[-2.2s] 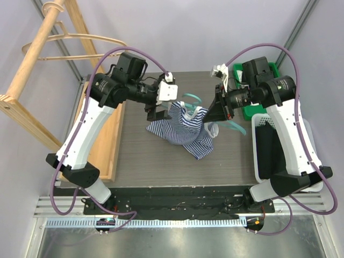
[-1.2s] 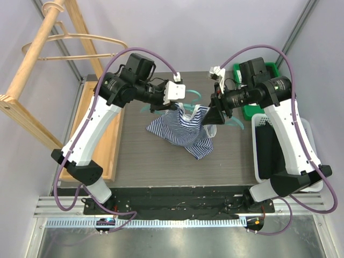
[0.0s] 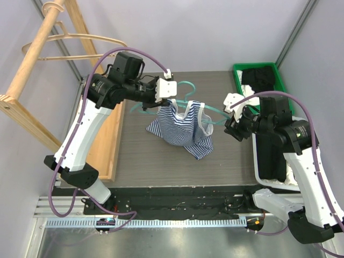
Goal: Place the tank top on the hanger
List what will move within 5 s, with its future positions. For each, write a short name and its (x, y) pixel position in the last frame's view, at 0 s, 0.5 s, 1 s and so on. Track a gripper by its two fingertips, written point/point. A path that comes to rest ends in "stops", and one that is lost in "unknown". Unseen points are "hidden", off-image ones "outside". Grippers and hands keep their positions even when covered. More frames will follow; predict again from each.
blue and white striped tank top: (182, 128) (180, 129) (179, 131) (177, 133) (177, 133) (176, 134) (174, 135) (173, 138) (176, 139) stops
robot's left gripper: (169, 102)/(169, 104) (169, 102)/(169, 104) (167, 100)/(168, 102) (167, 100)/(167, 102) (167, 99)/(167, 101) (166, 99)/(166, 102) (163, 97)/(164, 105) (163, 97)/(163, 105) (163, 99)/(163, 109) (157, 110)/(157, 128) (145, 110)/(147, 128)
robot's right gripper: (225, 130)/(230, 120) (219, 129)/(225, 116) (217, 126)/(224, 112) (215, 128)/(216, 123) (216, 134)/(218, 126) (215, 131)/(216, 128) (213, 126)/(214, 123) (213, 122)/(214, 119) (214, 119)/(215, 117) (216, 117)/(217, 115) (218, 116)/(219, 114)

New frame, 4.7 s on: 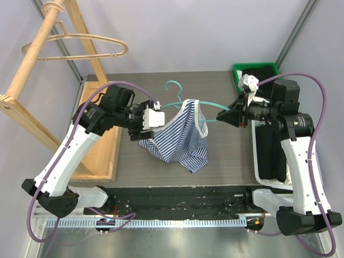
teal plastic hanger: (183, 108) (184, 108) (185, 109) (186, 109) (187, 111) (187, 114) (188, 114) (189, 109) (190, 103) (191, 101) (192, 101)
robot's left gripper: (152, 117)/(152, 135) (147, 106)/(149, 124) (160, 114)/(160, 117) (158, 109)/(158, 110) (157, 110)/(157, 111) (157, 111)/(157, 112) (157, 112)/(157, 113) (151, 101)/(153, 124) (148, 126)/(149, 148) (155, 123)/(157, 141) (159, 130)/(159, 130)
robot's right gripper: (217, 116)/(218, 114) (218, 116)/(219, 114) (218, 117)/(219, 114) (218, 121)/(219, 117) (220, 118)/(224, 105) (209, 125)/(211, 114) (207, 121)/(207, 119) (208, 117)/(208, 116) (207, 111)/(208, 110) (209, 110)/(210, 108) (210, 109)/(211, 108)

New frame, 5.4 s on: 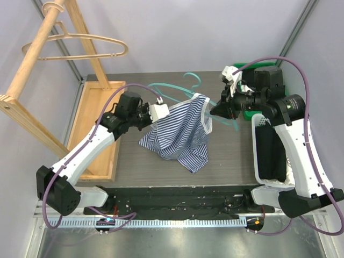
blue and white striped tank top: (180, 132) (176, 131) (173, 130) (170, 129) (168, 127) (167, 128) (167, 131) stops
teal plastic hanger: (193, 101) (193, 106) (193, 110) (191, 110) (188, 106) (185, 103) (186, 112) (187, 110) (185, 106) stops
robot's left gripper: (152, 118)/(152, 119) (141, 97)/(141, 98) (134, 90)/(134, 90) (139, 82)/(139, 82) (142, 92)/(142, 92) (139, 93)/(139, 93) (136, 94)/(136, 94) (138, 96)/(138, 96) (140, 101)/(140, 101) (141, 99)/(141, 99) (137, 96)/(138, 96)
robot's right gripper: (211, 111)/(212, 109) (212, 116)/(213, 114) (212, 118)/(213, 117) (210, 123)/(211, 122) (208, 114)/(209, 113) (204, 115)/(204, 114) (202, 119)/(203, 117) (201, 121)/(201, 120) (202, 112)/(202, 111) stops

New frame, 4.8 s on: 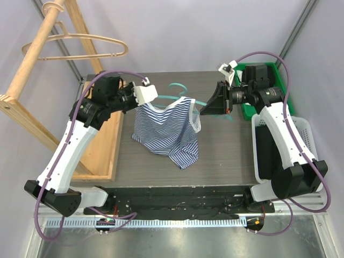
blue and white striped tank top: (167, 131) (167, 131) (167, 131) (166, 131) (166, 131) (165, 129) (164, 127) (162, 124) (162, 124) (162, 123) (162, 121)
teal plastic hanger: (183, 104) (183, 105) (182, 106) (177, 107) (169, 105) (165, 101) (163, 97) (161, 94) (158, 94) (159, 92) (160, 88)
robot's left gripper: (138, 97)/(138, 98) (137, 95)/(137, 95) (136, 94)/(136, 95) (144, 96)/(144, 96) (149, 96)/(149, 96) (146, 85)/(149, 93) (134, 67)/(145, 92) (122, 58)/(137, 82) (129, 58)/(142, 83) (129, 55)/(142, 79) (129, 51)/(138, 75)
robot's right gripper: (200, 112)/(200, 112) (200, 115)/(200, 114) (201, 114)/(201, 114) (197, 116)/(197, 115) (187, 113)/(187, 113) (182, 107)/(182, 107) (178, 102)/(177, 102) (182, 96)/(181, 96) (177, 97)/(176, 97) (175, 95)/(175, 95) (176, 92)/(176, 92)

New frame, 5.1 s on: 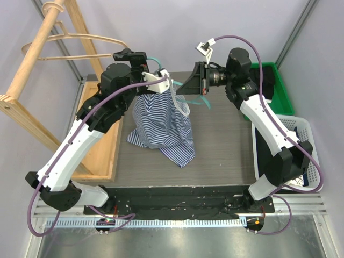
blue and white striped tank top: (162, 121) (161, 117) (160, 114) (161, 112) (162, 111) (165, 111) (167, 110) (170, 112) (170, 116) (170, 119) (170, 122)
teal plastic hanger: (160, 88) (161, 84) (162, 79) (163, 75) (165, 74) (167, 74) (170, 74) (173, 76) (175, 83) (174, 88) (172, 93)
robot's left gripper: (130, 51)/(138, 74) (137, 63)/(139, 88) (143, 83)/(144, 110) (152, 84)/(154, 109) (165, 84)/(165, 104) (177, 103)/(171, 115) (189, 91)/(184, 101) (186, 72)/(183, 86) (188, 77)/(183, 92) (187, 85)/(183, 97) (189, 85)/(185, 96)
robot's right gripper: (176, 92)/(176, 92) (176, 90)/(176, 90) (181, 87)/(181, 86) (182, 84)/(182, 84) (183, 83)/(183, 83) (184, 82)/(184, 81) (186, 82)/(186, 81) (187, 85)/(187, 84) (188, 90)/(189, 89) (188, 97)/(188, 96) (187, 102)/(187, 101)

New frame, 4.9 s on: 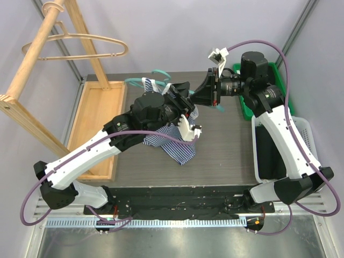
blue and white striped tank top: (170, 121) (169, 124) (168, 125) (163, 129) (148, 124) (132, 115) (119, 107) (109, 106) (104, 106) (100, 105) (97, 105)
teal plastic hanger: (173, 92) (171, 96) (168, 99) (153, 104) (129, 94) (109, 78) (97, 64) (85, 63) (76, 62) (70, 60) (63, 58)
robot's left gripper: (189, 85)/(184, 97) (188, 87)/(188, 89) (186, 92)/(186, 94) (173, 97)/(172, 98) (144, 84)/(143, 86) (121, 70)/(122, 72) (109, 52)/(110, 54) (94, 54)/(95, 56) (86, 53)/(87, 55) (81, 52)/(82, 54) (70, 50)/(71, 52)
robot's right gripper: (187, 101)/(187, 99) (187, 105)/(187, 104) (188, 108)/(189, 102) (198, 107)/(207, 91) (214, 97)/(227, 83) (217, 96)/(231, 83) (219, 96)/(234, 83) (219, 100)/(233, 87) (219, 103)/(233, 90) (218, 107)/(231, 94) (218, 107)/(231, 95)

